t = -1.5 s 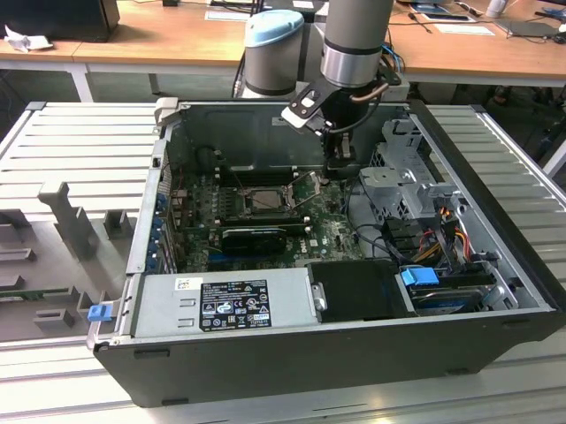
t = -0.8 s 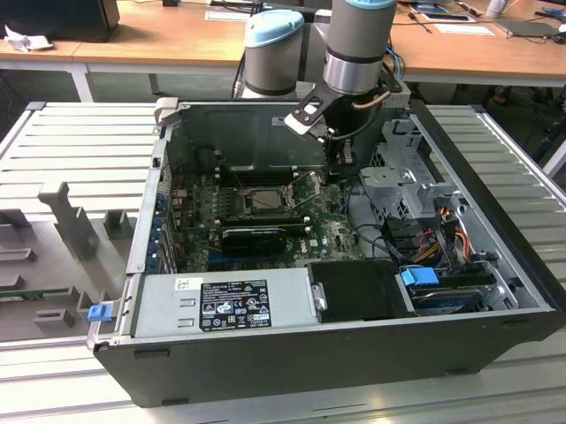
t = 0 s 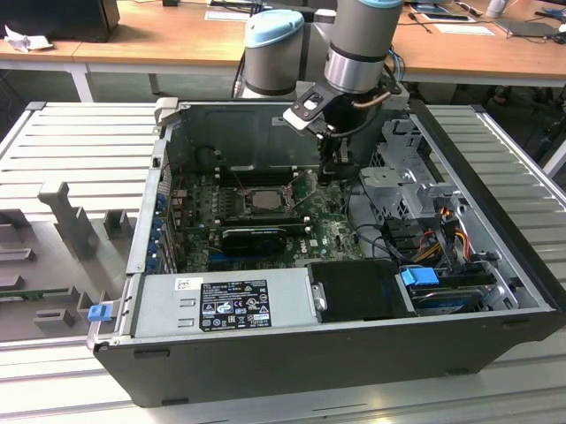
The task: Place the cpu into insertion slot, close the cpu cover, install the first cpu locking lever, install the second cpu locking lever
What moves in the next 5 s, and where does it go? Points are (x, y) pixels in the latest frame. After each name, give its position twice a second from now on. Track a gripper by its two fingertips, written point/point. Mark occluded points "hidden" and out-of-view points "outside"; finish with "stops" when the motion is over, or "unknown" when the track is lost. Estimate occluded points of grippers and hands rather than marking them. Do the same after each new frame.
metal CPU socket cover: (301, 187) (295, 187) (289, 187) (284, 187) (275, 192) (267, 198) stops
gripper: (324, 182)/(323, 182) (319, 182)/(319, 182) (314, 183)/(314, 183) (305, 185)/(305, 185) (290, 187)/(290, 187) (287, 192)/(286, 192) (280, 192)/(279, 192) (272, 192)/(272, 192) (270, 192)/(270, 192) stops

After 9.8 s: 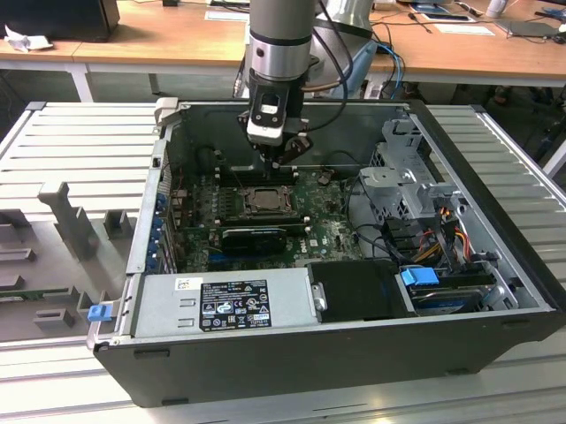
gripper: (272, 177)/(271, 177) (272, 177)/(271, 177) (272, 177)/(271, 177) (271, 177)/(271, 177) (271, 177)/(271, 177) (271, 178)/(271, 177) (271, 178)/(271, 178) (268, 178)/(268, 178) (256, 179)/(256, 179) (248, 179)/(248, 179) (238, 179)/(238, 179)

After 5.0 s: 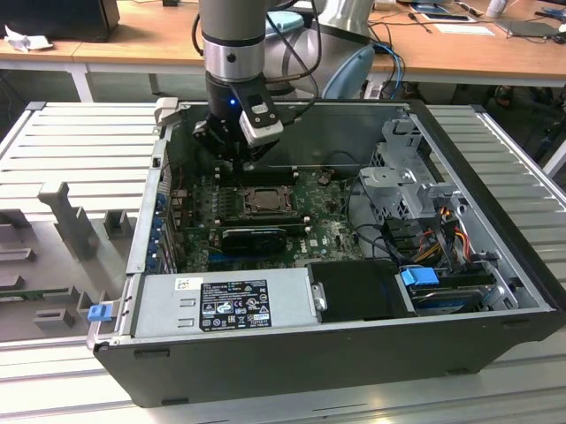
metal CPU locking lever: (235, 176) (235, 176) (235, 176) (235, 176) (235, 176) (236, 176) (236, 176) (238, 175) (241, 174) (246, 174) (254, 176)
gripper: (238, 179)/(238, 179) (226, 179)/(226, 179) (223, 176)/(222, 176) (220, 173)/(220, 173) (220, 173)/(220, 172) (220, 172)/(220, 172) (221, 171)/(221, 171) (226, 171)/(225, 171) (232, 171)/(232, 171) (239, 170)/(239, 170) (249, 170)/(248, 170)

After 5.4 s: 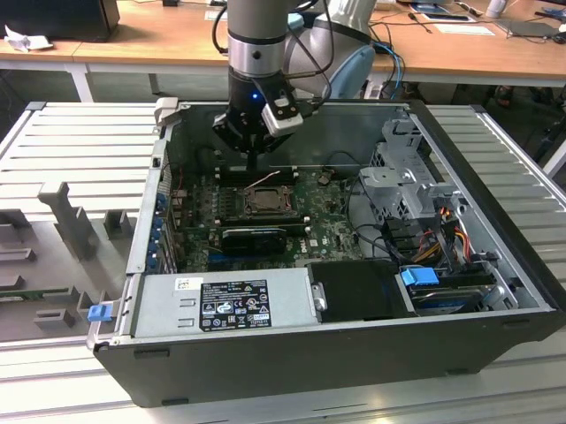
gripper: (253, 170)/(252, 170) (256, 171)/(255, 171) (257, 172)/(257, 172) (260, 172)/(260, 172) (261, 175)/(261, 175) (263, 175)/(263, 175) (266, 175)/(266, 175) (266, 177)/(266, 177) (270, 179)/(269, 179) (272, 181)/(272, 181) (273, 183)/(273, 183)

